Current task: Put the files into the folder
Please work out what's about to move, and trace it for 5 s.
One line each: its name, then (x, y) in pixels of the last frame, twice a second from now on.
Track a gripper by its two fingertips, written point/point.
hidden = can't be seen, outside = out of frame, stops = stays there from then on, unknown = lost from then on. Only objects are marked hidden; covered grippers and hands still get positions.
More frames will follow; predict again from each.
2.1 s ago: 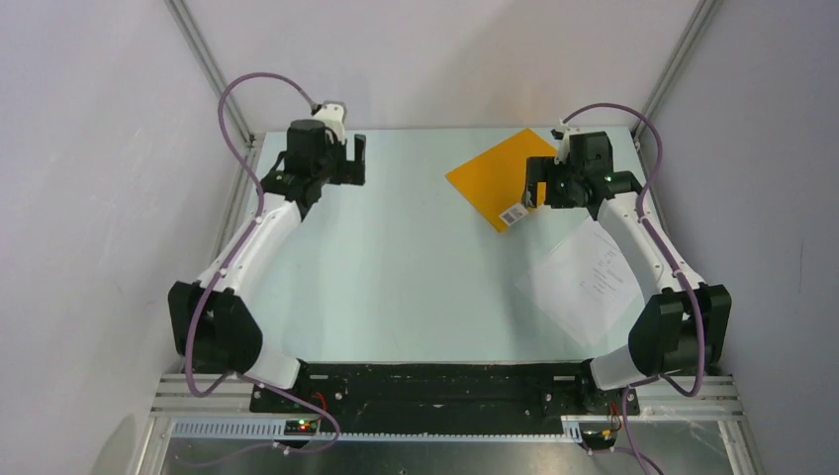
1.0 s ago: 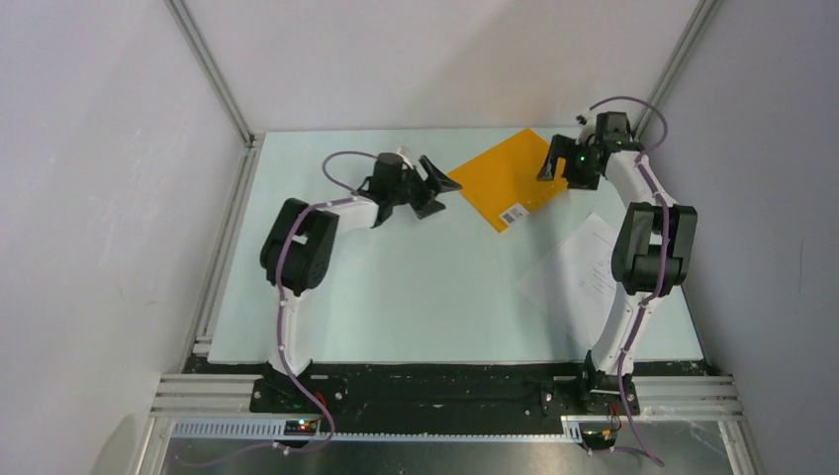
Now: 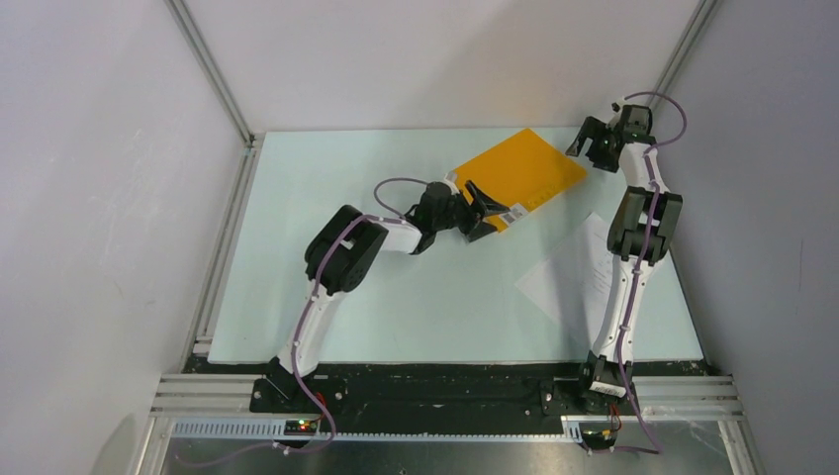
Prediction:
orange folder with metal clip: (515, 180) (513, 179) (500, 172) (457, 157) (406, 154) (379, 176) (374, 191) (379, 194) (402, 193) (420, 188) (410, 192)
robot's left gripper: (497, 227)/(508, 209) (501, 225)/(512, 208) (496, 211)/(499, 207) (433, 184)/(433, 184) (385, 201)/(385, 201) (386, 211)/(388, 212) (400, 225)/(413, 256) (441, 168)/(455, 201) (466, 193)/(486, 209) (431, 172)/(455, 173) (366, 183)/(394, 175)
robot's right gripper: (567, 152)/(592, 164) (556, 154)/(579, 165) (546, 161)/(568, 172) (540, 166)/(565, 175) (543, 166)/(569, 172) (526, 165)/(549, 179) (494, 159)/(512, 176) (510, 154)/(532, 170) (546, 168)/(567, 188) (478, 155)/(495, 160) (437, 177)/(448, 179)

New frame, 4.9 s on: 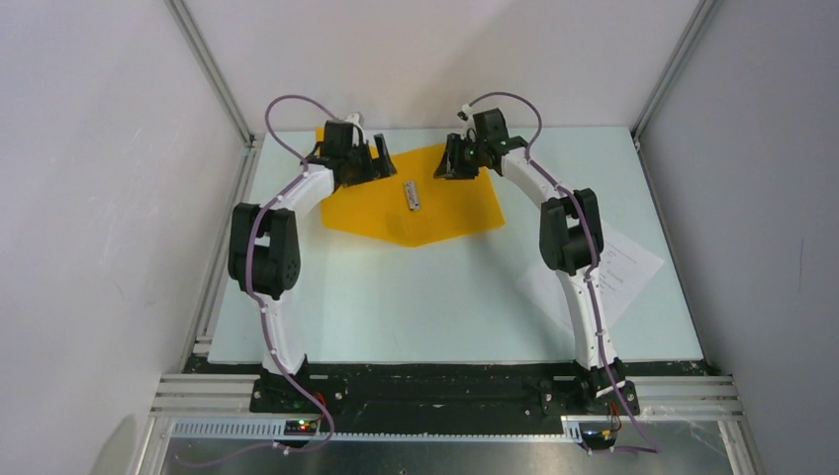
orange folder with metal clip: (410, 192) (408, 197) (408, 195) (410, 192) (417, 203) (422, 222) stops
robot's left gripper: (367, 178)/(395, 171) (346, 190)/(375, 181) (298, 179)/(327, 166) (325, 186)/(335, 181) (346, 212)/(346, 212) (348, 235)/(348, 235) (309, 193)/(331, 185) (387, 154)/(408, 150) (405, 203)/(416, 200) (418, 214)/(424, 212) (420, 213)/(420, 212)
robot's right gripper: (436, 175)/(446, 177) (445, 193)/(464, 195) (446, 190)/(466, 190) (445, 191)/(466, 191) (458, 207)/(478, 206) (459, 214)/(478, 211) (464, 220)/(480, 217) (463, 223)/(479, 220) (465, 223)/(476, 221) stops

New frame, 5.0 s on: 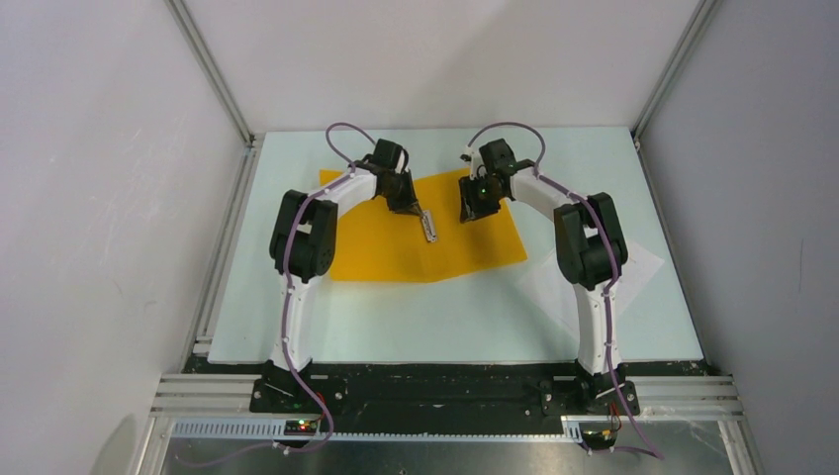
robot's right gripper: (461, 221)/(471, 219) (429, 229)/(429, 229) (431, 238)/(435, 235) stops

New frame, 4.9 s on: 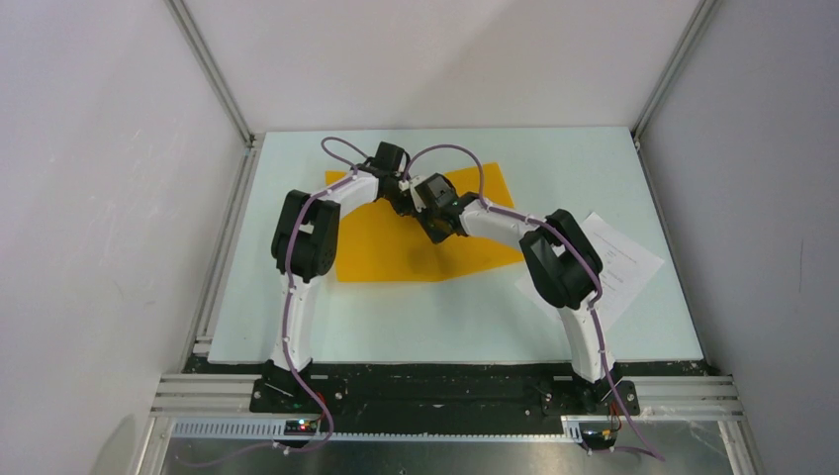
robot's right gripper: (435, 238)/(437, 236) (441, 238)/(441, 238) (431, 181)/(442, 173) (446, 233)/(446, 233) (439, 240)/(442, 237) (444, 236)/(444, 236) (439, 228)/(439, 228) (440, 233)/(440, 233) (442, 234)/(442, 234) (443, 237)/(443, 236) (452, 217)/(452, 217)

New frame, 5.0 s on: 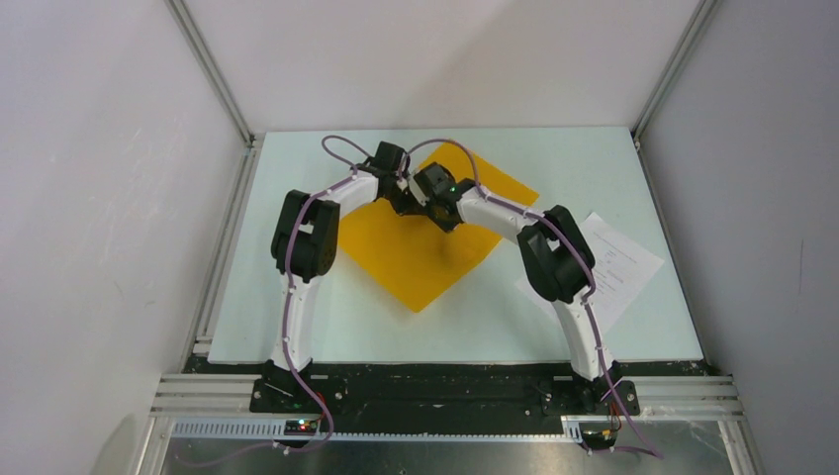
robot's right gripper: (451, 221)/(451, 221) (440, 157)/(451, 149) (443, 236)/(443, 236) (437, 232)/(437, 232) (441, 235)/(441, 235) (442, 235)/(442, 235) (443, 235)/(443, 235) (456, 195)/(456, 195) (446, 168)/(465, 155) (444, 235)/(460, 222) (428, 230)/(428, 230)

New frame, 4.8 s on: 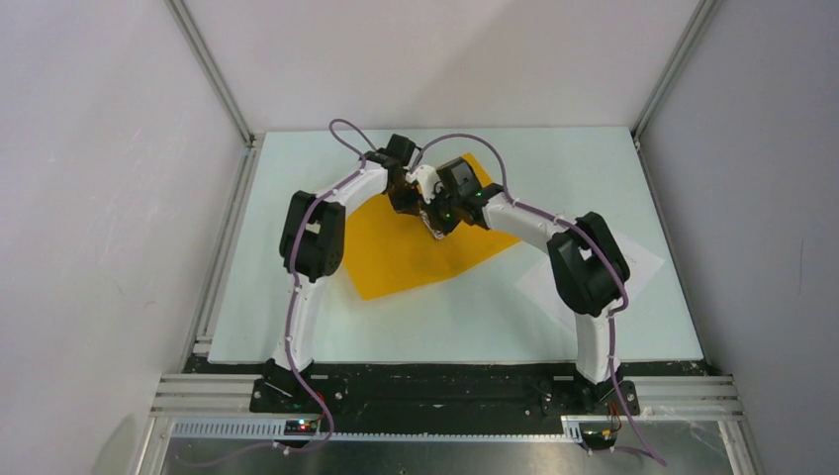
robot's right gripper: (433, 226)/(433, 226) (433, 236)/(433, 236) (434, 236)/(434, 235) (435, 238)/(436, 237) (437, 235)/(438, 234) (446, 220)/(446, 220) (452, 139)/(461, 133) (442, 227)/(451, 222) (445, 225)/(453, 221) (436, 255)/(439, 252) (441, 238)/(441, 238)

